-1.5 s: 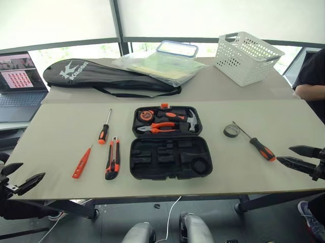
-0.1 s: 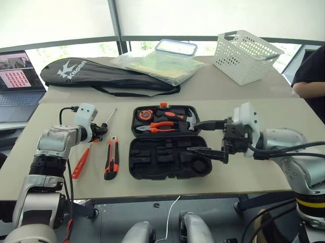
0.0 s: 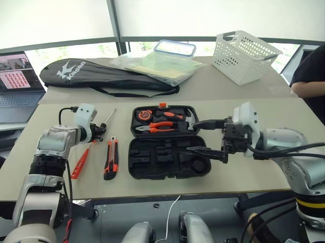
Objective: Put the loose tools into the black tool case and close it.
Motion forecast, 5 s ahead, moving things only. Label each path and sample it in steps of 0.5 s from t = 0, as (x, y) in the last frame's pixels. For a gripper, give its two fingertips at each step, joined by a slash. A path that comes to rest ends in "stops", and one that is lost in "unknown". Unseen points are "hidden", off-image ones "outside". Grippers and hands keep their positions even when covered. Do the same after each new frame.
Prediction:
small black and orange screwdriver: (104, 130) (122, 134) (141, 138) (155, 140) (153, 141) stops
large black and orange screwdriver: (257, 144) hidden hidden hidden hidden (257, 144) (257, 144) (256, 144) (246, 136) (209, 115) (183, 140)
black tape roll: hidden hidden hidden (230, 129) (230, 129) (230, 129) (230, 129) (230, 129) (229, 129) (223, 128) (223, 128)
left gripper: (100, 130)/(106, 131) (117, 134)/(122, 136) (135, 138)/(138, 142) (150, 140)/(152, 149) (155, 137)/(158, 141) (157, 140)/(158, 143) (149, 119)/(148, 125) (144, 128)/(145, 153) (138, 137)/(138, 163) (134, 144)/(133, 171) (132, 146)/(130, 173)
right gripper: (193, 126)/(186, 148) (196, 129)/(189, 151) (199, 132)/(191, 154) (202, 133)/(193, 155) (200, 134)/(191, 157) (208, 138)/(199, 158) (268, 145)/(251, 157) (268, 139)/(252, 147) (251, 137)/(243, 141) (215, 114)/(210, 121) (186, 136)/(181, 142)

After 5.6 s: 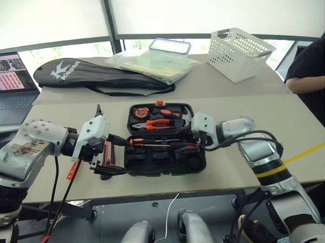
orange voltage tester pen: (76, 166) (76, 166) (76, 166) (78, 165) (80, 163) (79, 161) (99, 146) (146, 150) (150, 151) stops
left gripper: (131, 144)/(129, 171) (131, 143)/(131, 170) (124, 141)/(127, 166) (80, 153)/(94, 167) (60, 163)/(78, 169) (77, 162)/(85, 163) (98, 144)/(102, 147) (140, 149)/(142, 154) (144, 150)/(146, 155) (144, 149)/(145, 154) (147, 145)/(148, 149)
right gripper: (176, 133)/(174, 151) (170, 141)/(169, 144) (167, 138)/(166, 142) (174, 126)/(175, 141) (175, 133)/(178, 158) (177, 135)/(178, 163) (187, 144)/(189, 173) (192, 147)/(191, 174) (192, 146)/(189, 173) (192, 145)/(188, 171) (191, 143)/(187, 168)

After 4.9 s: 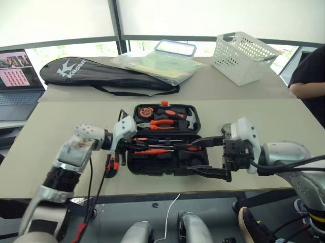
orange and black utility knife: (111, 158) (111, 158) (111, 158) (111, 158) (111, 158) (111, 158) (108, 160) (99, 155) (127, 133) (152, 162) (153, 164)
left gripper: (148, 145)/(148, 149) (146, 147)/(146, 151) (144, 149)/(144, 152) (146, 149)/(146, 153) (125, 144)/(126, 147) (67, 166)/(87, 174) (104, 162)/(113, 158) (96, 157)/(106, 157) (123, 130)/(127, 142) (145, 155)/(142, 170) (149, 151)/(146, 170)
right gripper: (191, 143)/(187, 168) (191, 142)/(187, 167) (190, 142)/(186, 165) (190, 141)/(185, 165) (180, 137)/(179, 161) (176, 142)/(179, 167) (174, 146)/(176, 172) (177, 147)/(177, 172) (181, 147)/(180, 172) (185, 147)/(182, 172) (186, 147)/(182, 172)

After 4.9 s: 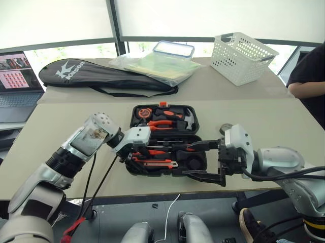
left gripper: (150, 154)/(148, 173) (143, 137)/(141, 158) (133, 161)/(135, 166) (132, 159)/(134, 163) (132, 157)/(133, 161) (135, 150)/(132, 156) (142, 155)/(140, 168) (130, 156)/(130, 163) (132, 160)/(132, 163) (136, 163)/(136, 167) (139, 158)/(139, 166)
right gripper: (186, 147)/(182, 172) (186, 147)/(182, 173) (186, 146)/(182, 171) (186, 145)/(182, 170) (186, 145)/(182, 169) (186, 144)/(182, 169) (187, 146)/(183, 170) (188, 148)/(184, 172) (189, 149)/(184, 173) (189, 149)/(185, 173) (198, 144)/(192, 166)

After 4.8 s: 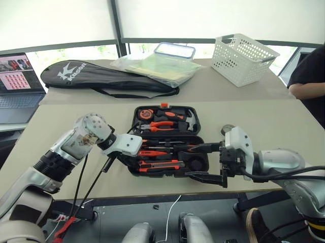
small black and orange screwdriver: (152, 142) (152, 142) (152, 142) (152, 142) (152, 142) (152, 142) (152, 142) (152, 142) (151, 146) (151, 153) (151, 153)
large black and orange screwdriver: (179, 147) (179, 147) (179, 147) (179, 147) (179, 147) (179, 147) (179, 147) (179, 147) (179, 152) (180, 159) (180, 160)
orange voltage tester pen: (149, 152) (149, 152) (149, 152) (149, 152) (149, 152) (149, 152) (149, 152) (149, 152) (148, 157) (148, 165) (149, 166)
orange and black utility knife: (159, 166) (157, 165) (156, 164) (156, 164) (156, 164) (156, 164) (156, 164) (156, 164) (156, 170) (157, 179) (157, 180)
black tape roll: (227, 130) (227, 130) (227, 130) (216, 133) (201, 138) (194, 155) (196, 162) (194, 162) (195, 168) (198, 178) (199, 178)
black tool case: (166, 141) (166, 141) (166, 141) (166, 141) (166, 141) (166, 141) (166, 141) (166, 141) (166, 146) (166, 153) (167, 153)
left gripper: (138, 165)/(139, 169) (141, 148)/(139, 162) (144, 131)/(140, 155) (145, 136)/(141, 161) (144, 142)/(139, 167) (144, 145)/(138, 169) (139, 141)/(136, 165) (129, 141)/(130, 157) (125, 151)/(124, 154) (125, 158)/(125, 161) (123, 132)/(134, 137)
right gripper: (189, 149)/(185, 173) (213, 136)/(204, 155) (236, 122)/(222, 136) (216, 130)/(206, 141) (198, 138)/(191, 147) (191, 158)/(186, 168) (195, 155)/(193, 169) (199, 139)/(198, 148) (204, 146)/(204, 148) (207, 158)/(207, 162) (210, 126)/(201, 132)

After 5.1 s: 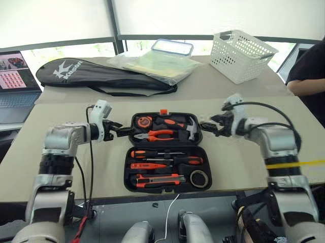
black tool case: (167, 153) (166, 153) (166, 148) (166, 142) (166, 142) (170, 146) (170, 145) (172, 145) stops
left gripper: (123, 125)/(136, 131) (129, 126)/(136, 129) (124, 127)/(131, 131) (119, 128)/(127, 133) (102, 131)/(115, 140) (121, 121)/(125, 125) (137, 132)/(136, 135) (153, 137)/(152, 140) (159, 138)/(159, 142) (162, 140)/(162, 143) (168, 141)/(167, 145)
right gripper: (211, 118)/(200, 125) (201, 124)/(196, 126) (206, 125)/(199, 129) (210, 126)/(203, 131) (222, 132)/(214, 141) (204, 165)/(202, 169) (198, 154)/(197, 157) (197, 145)/(196, 148) (198, 156)/(198, 159) (196, 164)/(195, 166) (193, 161)/(192, 164)

